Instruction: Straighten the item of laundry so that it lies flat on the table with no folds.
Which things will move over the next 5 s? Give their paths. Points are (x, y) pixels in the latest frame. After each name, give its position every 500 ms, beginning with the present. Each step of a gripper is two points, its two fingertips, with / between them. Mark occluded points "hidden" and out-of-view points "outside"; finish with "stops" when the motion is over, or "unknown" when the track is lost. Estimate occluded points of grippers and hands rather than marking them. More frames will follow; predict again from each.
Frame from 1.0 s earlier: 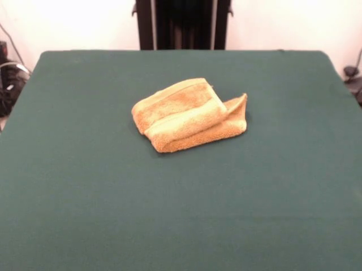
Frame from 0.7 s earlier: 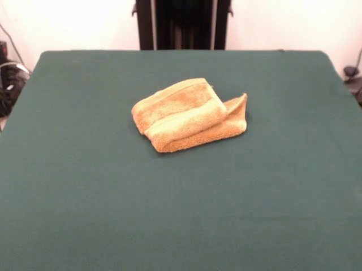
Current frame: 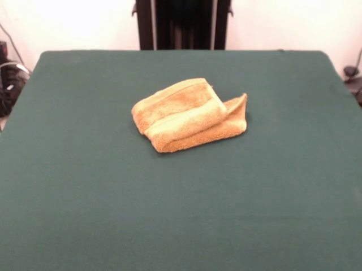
gripper: outside (292, 14)/(273, 15) (278, 44)/(261, 45) (266, 60)/(250, 61) (256, 76)/(240, 77) (250, 77)/(235, 78) (249, 78)/(233, 79) (242, 87)/(226, 88) (242, 86)/(226, 87) (241, 86)/(225, 87) (233, 90)/(217, 90)

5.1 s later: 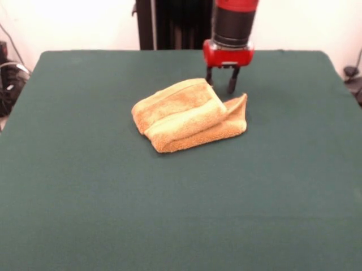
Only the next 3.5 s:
orange towel: (187, 117) (187, 117) (187, 118) (185, 122) (180, 126) (163, 134) (161, 134) (160, 133)
gripper: (229, 92)/(213, 93) (217, 108)/(199, 107) (223, 118)/(203, 118) (220, 132)/(199, 132) (192, 146)/(169, 147) (154, 152)/(132, 153) (148, 155)/(127, 157) (145, 147)/(123, 151)

